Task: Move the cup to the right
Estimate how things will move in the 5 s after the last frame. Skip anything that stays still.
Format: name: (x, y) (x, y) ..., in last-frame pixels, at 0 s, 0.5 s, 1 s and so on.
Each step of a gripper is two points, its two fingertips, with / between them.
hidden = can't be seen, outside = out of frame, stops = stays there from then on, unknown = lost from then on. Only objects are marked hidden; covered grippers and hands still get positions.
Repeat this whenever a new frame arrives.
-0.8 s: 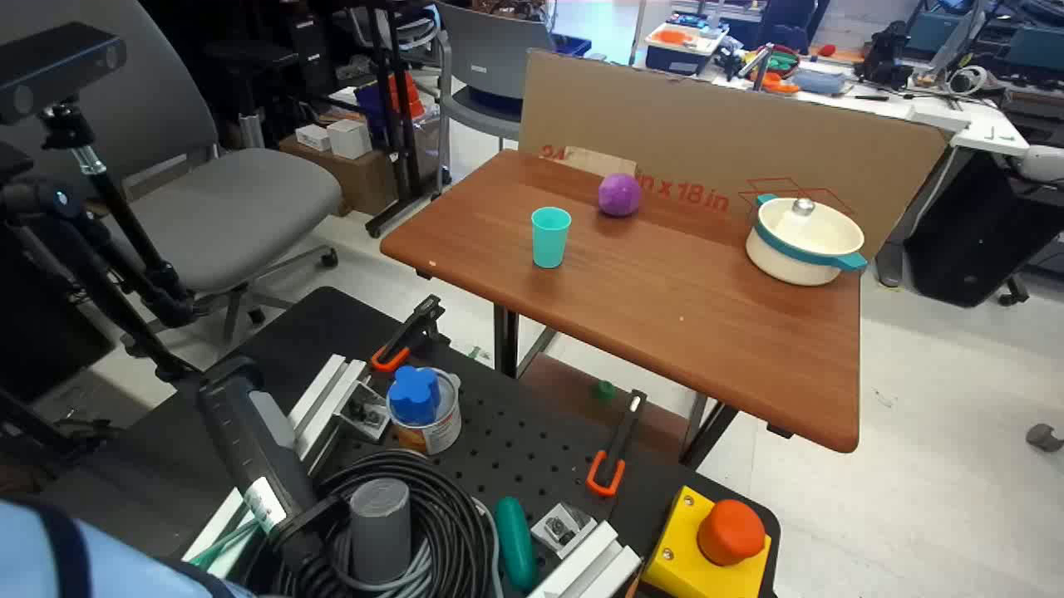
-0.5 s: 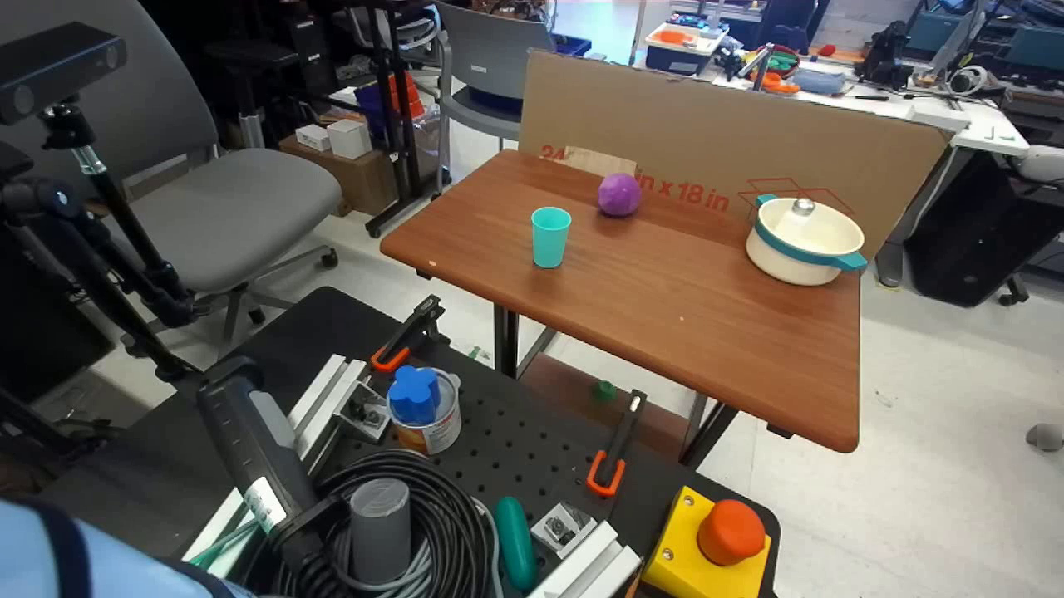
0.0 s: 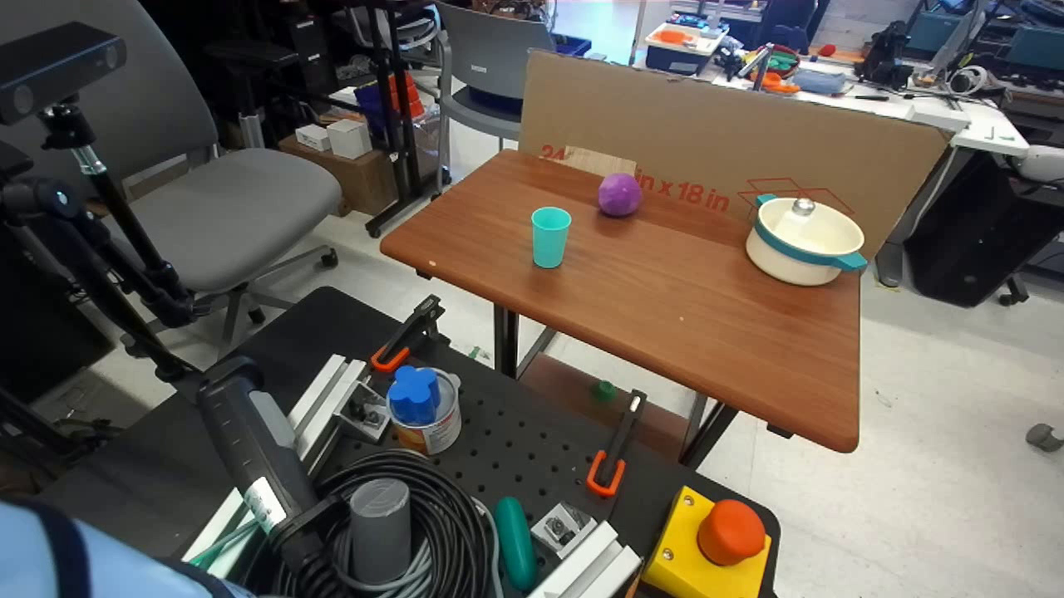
teal plastic cup: (550, 236) (550, 236) (550, 236) (550, 236) (550, 236) (550, 236) (557, 226) (616, 219) (694, 213) (702, 239) (700, 262)
gripper: outside (547, 60)/(452, 49) (573, 147)/(500, 129) (589, 177)/(525, 162) (596, 214)/(536, 204) (580, 236)/(532, 228) (568, 229)/(540, 225) (636, 190)/(609, 181) (718, 209)/(691, 196) (714, 260)/(689, 246) (722, 269)/(679, 247)

